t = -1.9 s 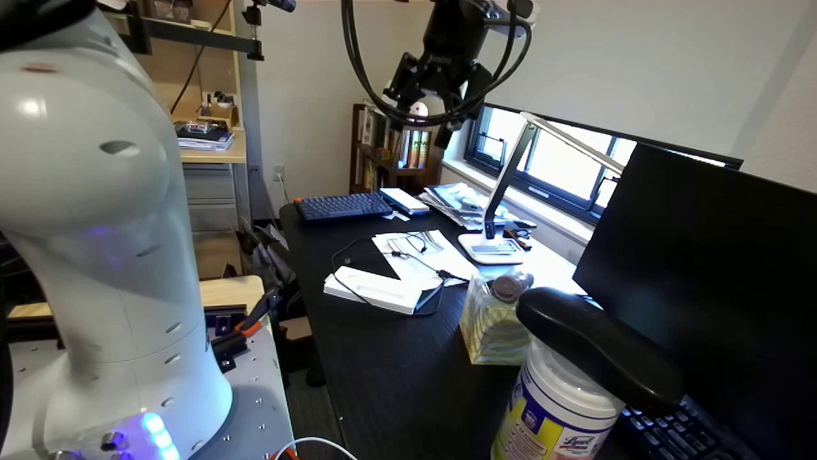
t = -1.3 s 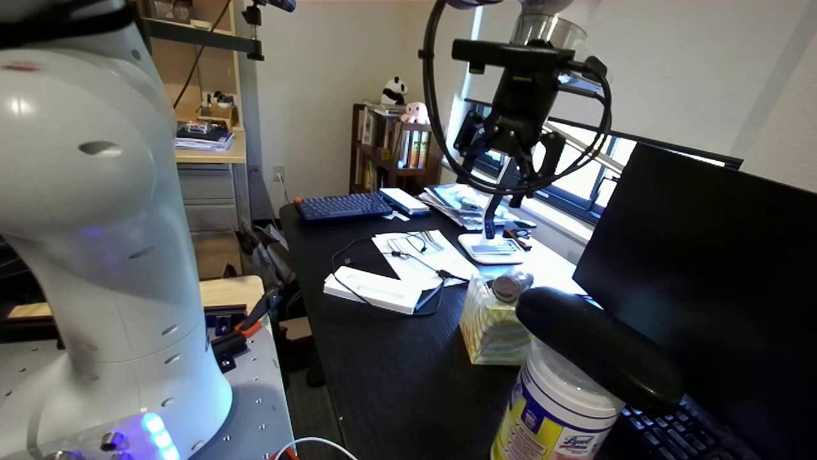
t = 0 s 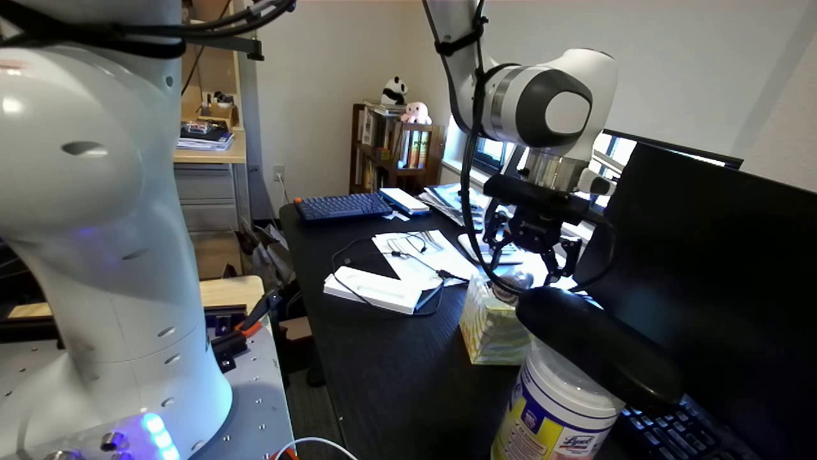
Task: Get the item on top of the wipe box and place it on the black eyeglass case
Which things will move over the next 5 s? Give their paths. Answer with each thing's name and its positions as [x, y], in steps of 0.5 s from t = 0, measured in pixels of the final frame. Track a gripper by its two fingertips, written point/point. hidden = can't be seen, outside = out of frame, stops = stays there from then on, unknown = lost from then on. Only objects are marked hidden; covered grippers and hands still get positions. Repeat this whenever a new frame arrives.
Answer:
beige bandage roll: [512, 285] [512, 285] [512, 280] [509, 252] [502, 201] [532, 178] [563, 175] [574, 182] [578, 229] [584, 262] [604, 293]
gripper: [541, 292]/[495, 271] [531, 299]/[493, 279] [524, 295]/[503, 284] [523, 262]/[504, 254] [511, 209]/[490, 202] [532, 181]/[507, 171] [555, 183]/[529, 170] [572, 191]/[545, 178] [572, 245]/[544, 230] [576, 279]/[546, 260] [596, 317]/[565, 293]

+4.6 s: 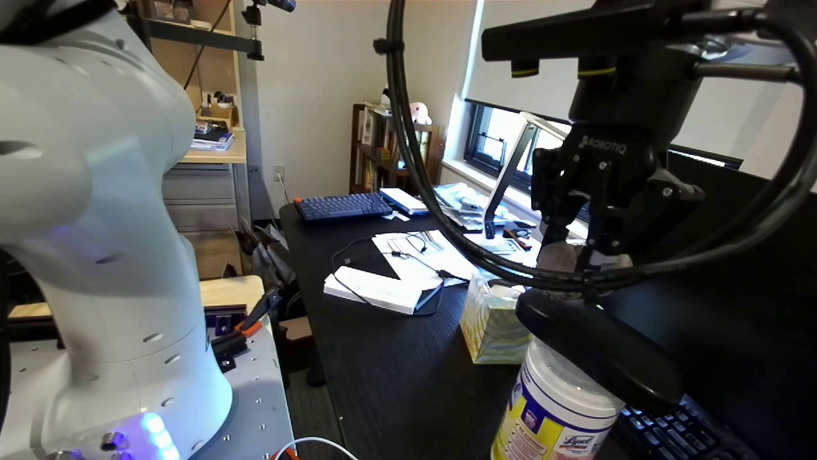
beige bandage roll: [585, 268] [609, 296] [613, 305] [616, 314] [623, 326] [628, 336] [627, 333] [620, 324] [599, 322] hidden hidden
gripper: [579, 286]/[549, 266] [602, 321]/[570, 297] [614, 328]/[582, 305] [605, 321]/[574, 300] [622, 325]/[564, 287] [634, 325]/[560, 278] [632, 323]/[559, 276] [614, 300]/[548, 262] [568, 268]/[515, 239] [555, 261]/[505, 234] [538, 261]/[497, 235]

